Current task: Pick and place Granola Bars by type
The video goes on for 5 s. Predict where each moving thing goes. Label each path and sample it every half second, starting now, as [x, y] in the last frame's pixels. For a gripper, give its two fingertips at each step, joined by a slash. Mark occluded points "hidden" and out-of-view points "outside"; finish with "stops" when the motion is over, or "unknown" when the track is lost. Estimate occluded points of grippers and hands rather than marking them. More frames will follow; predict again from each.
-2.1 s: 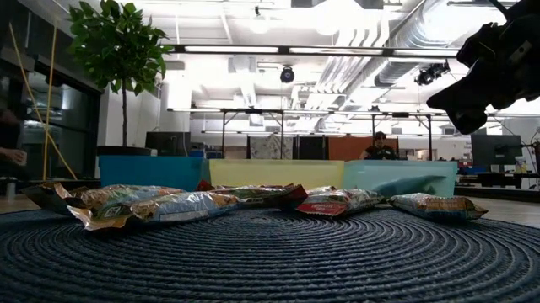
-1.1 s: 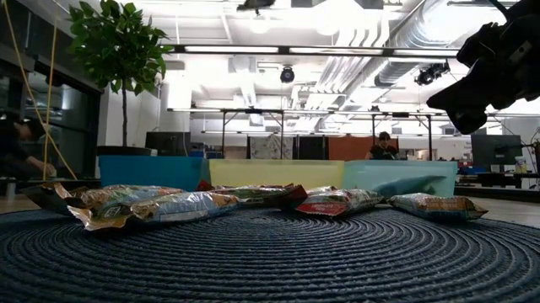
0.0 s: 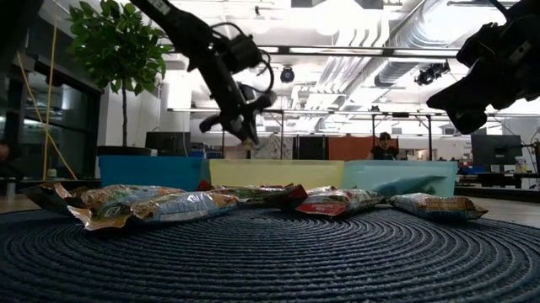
tan-wrapped granola bar: [243, 148] [242, 168] hidden hidden hidden hidden hidden hidden hidden hidden hidden
robot's left gripper: [254, 146]/[258, 145] [249, 171]/[252, 170] [247, 172]/[256, 170] [264, 161]/[276, 156] [317, 102]/[322, 86] [321, 103]/[335, 82] [340, 96]/[360, 74] [364, 99]/[387, 75] [391, 127]/[421, 102] [388, 151]/[423, 134] [395, 180]/[432, 166]

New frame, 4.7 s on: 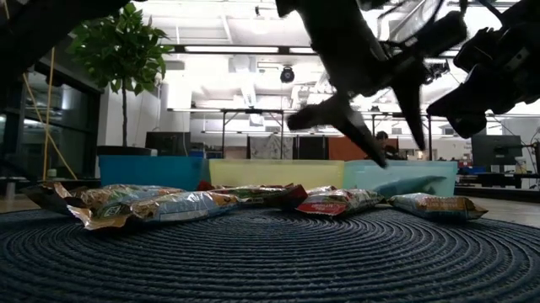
orange and blue granola bar: [437, 207] [437, 207] [437, 207] [437, 207] [437, 207] [437, 207] [437, 207] [438, 207] [439, 207] [446, 207] [454, 209]
robot's left gripper: [386, 165]/[422, 151] [409, 175]/[445, 159] [451, 154]/[490, 129] [469, 137]/[507, 110] [415, 169]/[452, 152] [404, 177]/[458, 151] [417, 171]/[484, 135] [388, 206]/[453, 176] [389, 204]/[452, 176] [409, 208]/[474, 177] [411, 216]/[472, 189]

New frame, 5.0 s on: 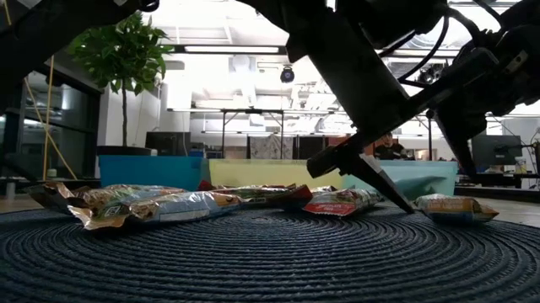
orange and blue granola bar: [454, 209] [463, 209] [466, 209] [468, 209] [472, 207] [449, 149] [397, 52] hidden hidden hidden hidden
light blue granola bar: [141, 194] [148, 194] stops
robot's left gripper: [411, 216]/[472, 189] [421, 214]/[461, 197] [424, 214]/[463, 197] [433, 212]/[462, 199] [460, 201]/[472, 195] [443, 163]/[454, 156] [405, 52]/[413, 44] outside outside outside [276, 34]/[279, 32]

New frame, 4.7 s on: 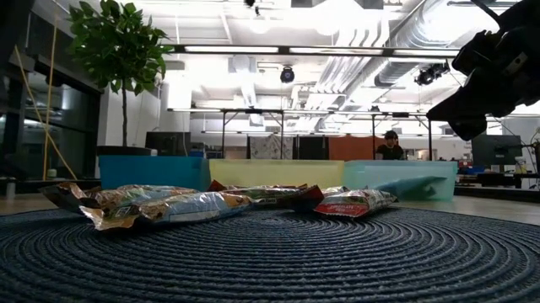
orange and blue granola bar: hidden hidden hidden [279, 164] [272, 174] [272, 180] hidden hidden hidden hidden hidden
robot's left gripper: outside [274, 65]/[278, 63] [285, 125]/[289, 123] [281, 161]/[285, 160] [272, 177]/[277, 176] [271, 183]/[283, 181] [275, 172]/[294, 167] [284, 113]/[300, 102] [237, 37]/[251, 23] outside [162, 38]/[177, 9]

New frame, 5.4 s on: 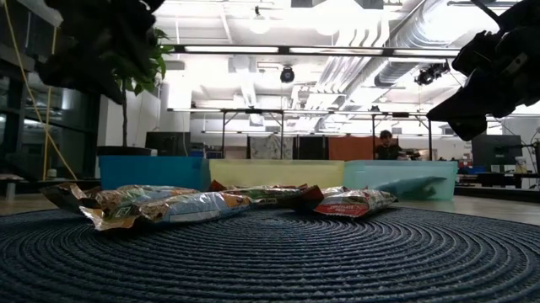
robot's left gripper: [124, 105]/[149, 79] [111, 165]/[134, 154] [154, 166]/[173, 160] [149, 173]/[166, 170] [143, 184]/[159, 181] [148, 186]/[165, 182] [144, 194]/[161, 191] [139, 201]/[155, 197] [141, 200]/[150, 198] [144, 200]/[150, 198] [145, 195]/[150, 194]

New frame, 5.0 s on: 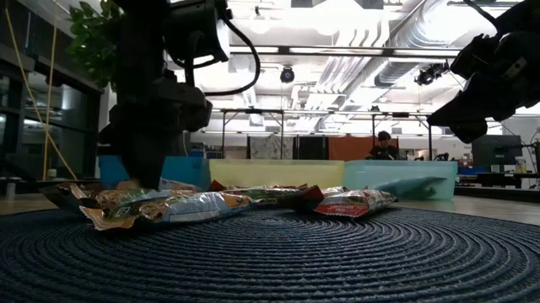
light blue granola bar: [154, 189] [175, 120] [196, 50] hidden hidden hidden hidden [281, 21] [275, 36] [269, 45] [270, 51]
robot's left gripper: [145, 195]/[150, 194] [194, 141]/[199, 138] [206, 56]/[210, 49] outside outside outside outside outside [276, 37]/[281, 34] [265, 49]/[270, 46] [271, 67]/[276, 64]

